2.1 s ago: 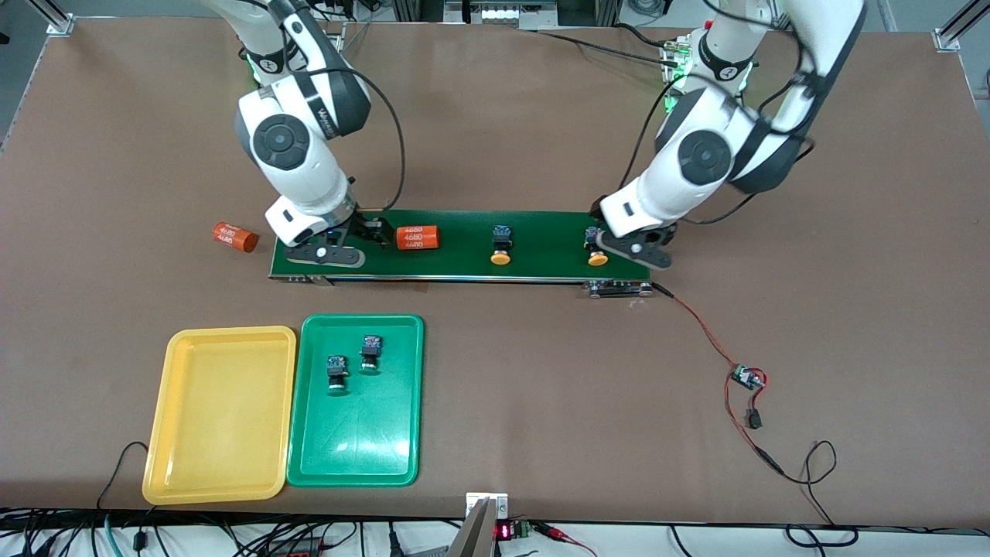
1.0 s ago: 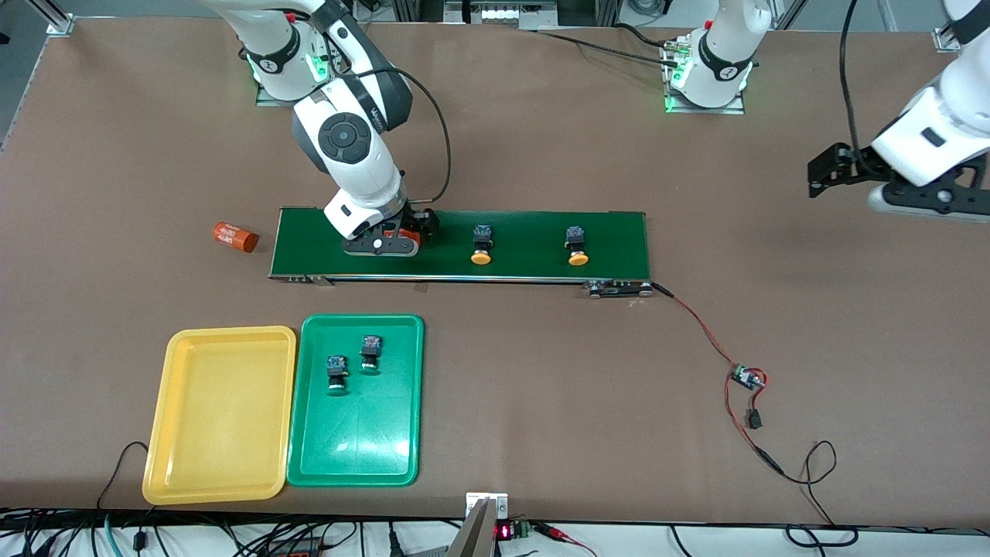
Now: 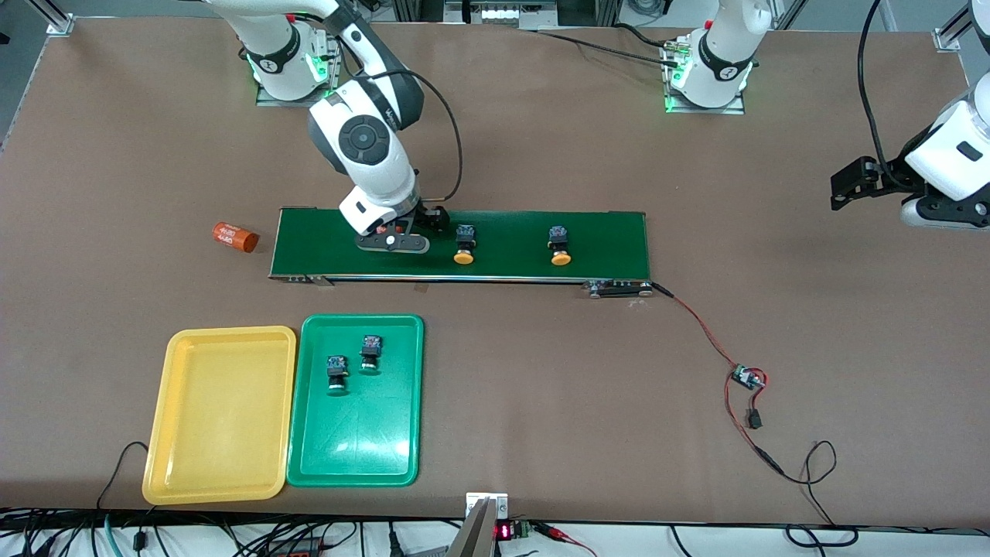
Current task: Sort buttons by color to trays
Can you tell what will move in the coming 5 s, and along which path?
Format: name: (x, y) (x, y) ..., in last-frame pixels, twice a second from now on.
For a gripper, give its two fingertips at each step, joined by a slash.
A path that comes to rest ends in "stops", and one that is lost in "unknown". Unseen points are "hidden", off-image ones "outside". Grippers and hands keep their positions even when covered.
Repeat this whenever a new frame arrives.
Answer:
yellow push button: (464, 244) (455, 244) (447, 244) (438, 244) (430, 245) (407, 253) (286, 304) (212, 349) (195, 378) (202, 382) (206, 388)
yellow push button: (558, 246) (549, 246) (541, 246) (532, 246) (523, 244) (514, 244) (504, 244) (495, 244) (485, 244) (475, 244) (466, 244)
orange cylinder: hidden (368, 237) (362, 237) (354, 237) (345, 235) (336, 235) (326, 235) (317, 235) (307, 235) (297, 235) (288, 234)
robot's right gripper: (393, 230)/(435, 232) (399, 230)/(441, 234) (408, 230)/(449, 234) (411, 231)/(452, 235) (421, 238)/(448, 240) (403, 251)/(421, 253) (291, 299)/(312, 301) (207, 342)/(228, 342) (191, 374)/(212, 373) (194, 381)/(214, 380) (176, 384)/(222, 382)

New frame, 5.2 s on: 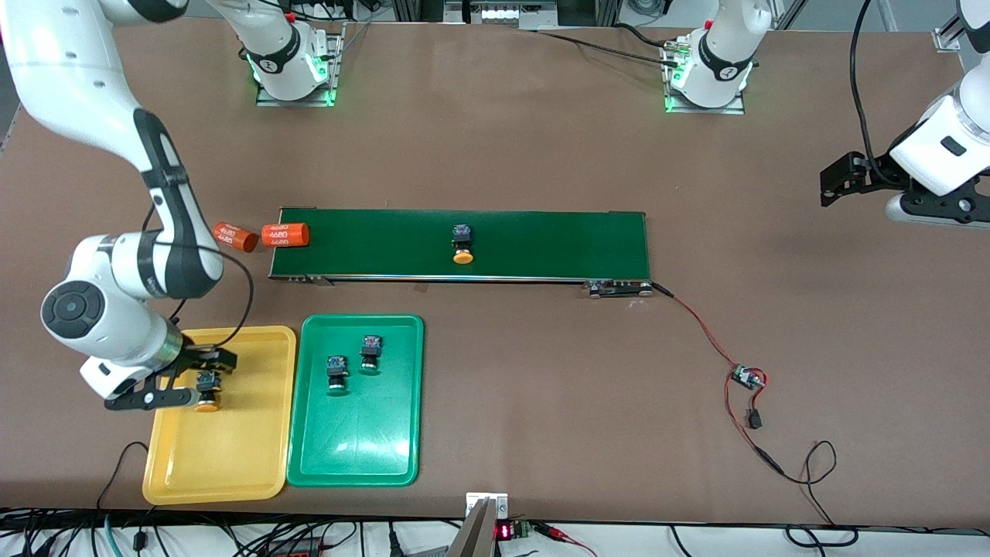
yellow push button: (463, 244) (452, 244) (442, 244) (433, 244) (424, 244) (413, 244) (406, 244) (400, 244) (367, 272) (322, 314) (293, 337)
orange cylinder: (285, 234) (273, 236) (244, 261) (239, 281) (244, 292) (246, 298) (246, 297) (246, 296) hidden hidden hidden
robot's right gripper: (181, 371)/(229, 369) (252, 297)/(299, 301) (332, 235)/(379, 239) (372, 225)/(415, 227) (388, 218)/(429, 220) (394, 220)/(434, 222) (378, 238)/(417, 240) (386, 242)/(412, 243) (382, 257)/(399, 258) (327, 304)/(348, 305) (264, 352)/(283, 352)

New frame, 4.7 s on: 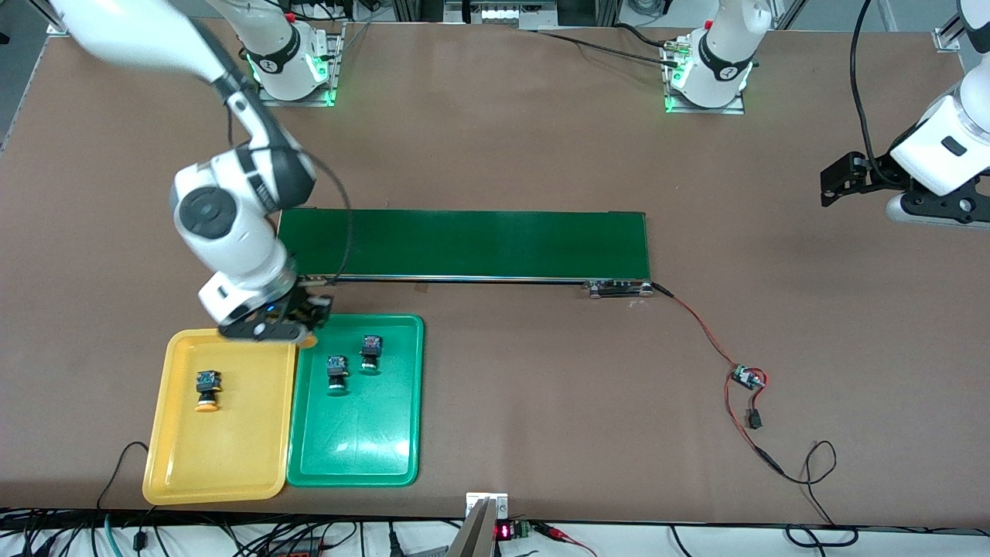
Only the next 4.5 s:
yellow push button: (308, 326) (287, 342) (266, 358) (251, 370) stops
robot's right gripper: (301, 322)/(322, 323) (250, 360)/(269, 360) (236, 368)/(258, 368) (210, 368)/(254, 370) (157, 289)/(207, 297) (96, 204)/(155, 209) (93, 191)/(152, 190) (91, 194)/(150, 193) (91, 196)/(151, 195) (104, 200)/(163, 197)

